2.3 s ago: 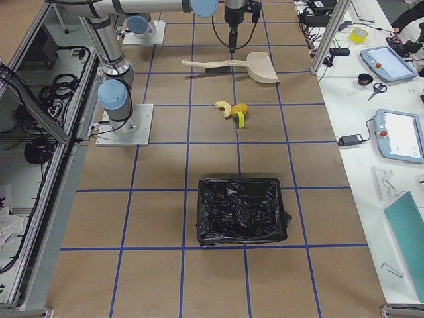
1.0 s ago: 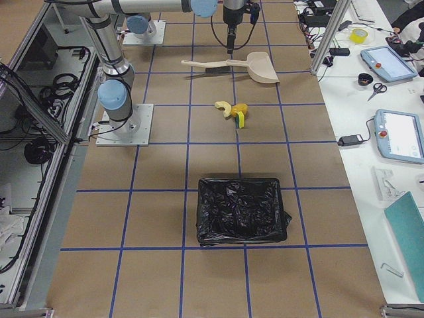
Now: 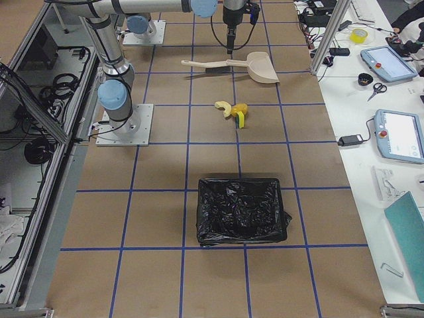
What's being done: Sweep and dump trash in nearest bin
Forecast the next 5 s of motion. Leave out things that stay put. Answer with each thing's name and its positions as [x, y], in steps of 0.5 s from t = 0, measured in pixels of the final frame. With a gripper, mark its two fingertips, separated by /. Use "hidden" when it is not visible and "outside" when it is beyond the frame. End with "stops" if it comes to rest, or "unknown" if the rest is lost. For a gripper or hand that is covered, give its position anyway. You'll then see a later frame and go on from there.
beige dustpan: [259, 67] [259, 67] [259, 67] [259, 67] [259, 67] [259, 68] [258, 72] [256, 78] [247, 101] [236, 126] [232, 137]
robot's left gripper: outside outside outside/[207, 7] [202, 8]/[200, 16] [197, 21]/[194, 30] [193, 29]/[190, 38] [193, 34]/[191, 42] [192, 41]/[192, 50] [192, 50]/[193, 59] [190, 56]/[192, 65] [191, 60]/[192, 68]
robot's right gripper: [231, 40]/[230, 54] [228, 48]/[227, 61] [243, 54]/[242, 67] [242, 53]/[243, 65] [236, 57]/[237, 68] [232, 62]/[233, 67] [235, 62]/[235, 67] [232, 72]/[234, 77] [224, 93]/[229, 98] [211, 129]/[217, 135] [213, 155]/[219, 160]

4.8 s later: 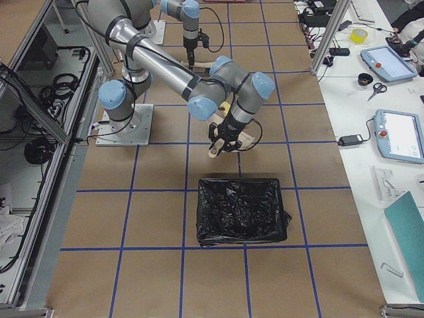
beige dustpan: [232, 136] [231, 141] [230, 145] stops
beige hand brush with black bristles: [210, 66] [213, 64] [216, 62] [219, 63] [223, 74] [224, 83] [217, 89] hidden hidden hidden hidden
robot's left gripper: [190, 59]/[192, 68] [191, 61]/[192, 67] [192, 63]/[193, 66] [202, 59]/[203, 62] [209, 73]/[212, 75] [208, 85]/[210, 87] [198, 93]/[200, 95] [192, 97]/[194, 100] [196, 102]/[198, 105] [202, 109]/[203, 112] [202, 117]/[202, 120]
robot's right gripper: [210, 149]/[217, 154] [218, 163]/[225, 166] [223, 168]/[231, 170] [226, 170]/[234, 171] stops

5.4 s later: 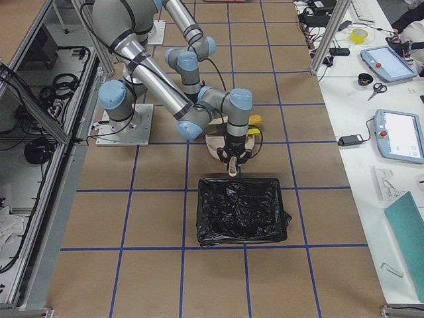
beige dustpan: [230, 148] [230, 148] [230, 148] [233, 149] [236, 150] [240, 152] [242, 151] [245, 148] [247, 146] stops
beige hand brush with black bristles: [222, 124] [218, 125] [223, 116] [233, 113] [245, 111] [257, 110] [256, 110] [250, 112] [245, 113] [241, 118] [239, 120]
robot's left gripper: [199, 122]/[200, 125] [190, 128]/[191, 131] [192, 116]/[193, 119] [213, 104]/[214, 107] [227, 100]/[228, 103] [235, 105]/[235, 108] [234, 108]/[234, 112] [226, 110]/[227, 113] [218, 112]/[219, 115] [216, 117]/[218, 120] [214, 127]/[216, 130]
robot's right gripper: [228, 170]/[235, 170] [228, 170]/[235, 170] [228, 170]/[235, 170] [228, 170]/[235, 170] [229, 170]/[236, 170] [236, 175]/[244, 175] [248, 172]/[255, 172] [250, 169]/[257, 169] stops

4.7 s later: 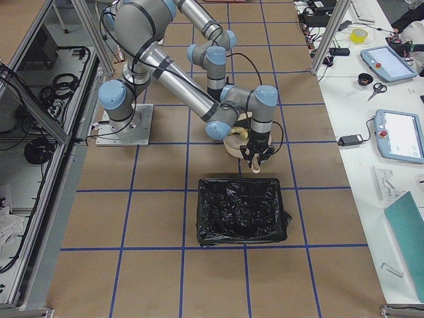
beige dustpan: [247, 146] [247, 146] [247, 146] [249, 142] [252, 136] [256, 130] [252, 149] [247, 172] [241, 195] [243, 198] [245, 201]
beige hand brush with black bristles: [240, 119] [238, 121] [237, 122] [235, 111] [233, 89] [230, 66] [218, 63] [210, 62] [207, 63] stops
pale yellow curved food piece: [239, 132] [239, 136] [239, 141] [241, 140] [243, 133] [246, 126] [239, 143] [230, 165] [224, 186] [228, 186] [232, 185]
orange bread roll: hidden hidden hidden hidden hidden hidden hidden [274, 149] hidden hidden [269, 193]
robot's left gripper: [216, 121]/[217, 124] [213, 129]/[215, 132] [208, 124]/[209, 126] [214, 104]/[215, 107] [221, 75]/[222, 79] [211, 59]/[210, 62] [196, 54]/[196, 57] [189, 55]/[189, 58] stops
robot's right gripper: [250, 167]/[257, 167] [250, 167]/[257, 167] [250, 167]/[257, 167] [251, 166]/[258, 166] [250, 165]/[258, 165] [253, 157]/[261, 158] [243, 173]/[251, 175] [230, 207]/[239, 210] [223, 239]/[233, 241] [220, 245]/[230, 250] [235, 230]/[246, 234]

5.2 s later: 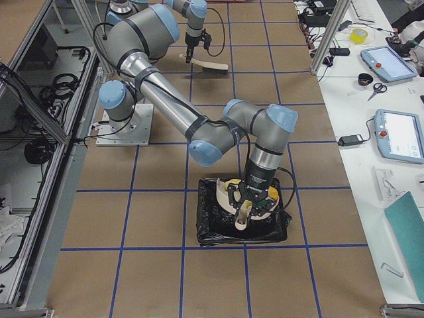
beige dustpan: [246, 203] [248, 204] [249, 206] [258, 193] [276, 166] [289, 136] [288, 100] [282, 82] [276, 65] [269, 65] [263, 66]
pale yellow curved food piece: [234, 185] hidden hidden hidden hidden [231, 204] stops
orange bread roll: [269, 193] [266, 194] [263, 195] [260, 195] stops
robot's left gripper: [189, 58]/[189, 61] [189, 58]/[189, 62] [190, 56]/[189, 63] [190, 55]/[189, 63] [193, 54]/[192, 61] [202, 46]/[201, 56] [224, 23]/[224, 32] outside outside outside outside
robot's right gripper: [235, 222]/[245, 226] [225, 226]/[234, 230] [225, 229]/[235, 234] [238, 219]/[248, 223] [248, 184]/[256, 189] [250, 137]/[256, 143] [252, 99]/[255, 104] [253, 71]/[254, 76] [247, 60]/[248, 64] [242, 59]/[242, 64] [238, 59]/[239, 64]

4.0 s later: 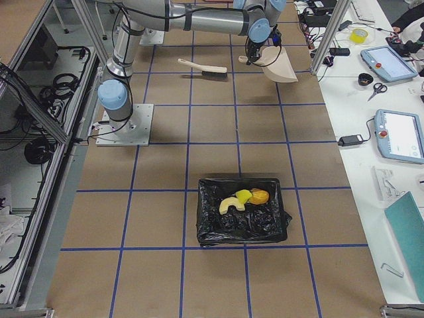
beige dustpan: [276, 65] [269, 65] [263, 66] [258, 66] [258, 67] [258, 67] stops
robot's right gripper: [247, 60]/[248, 64] [242, 59]/[242, 64] [238, 59]/[239, 64] [232, 60]/[233, 64] [233, 60]/[234, 64] [233, 60]/[233, 64] [235, 59]/[236, 65] [243, 51]/[243, 62] [232, 40]/[230, 52] [222, 39]/[220, 51] [233, 36]/[231, 48]

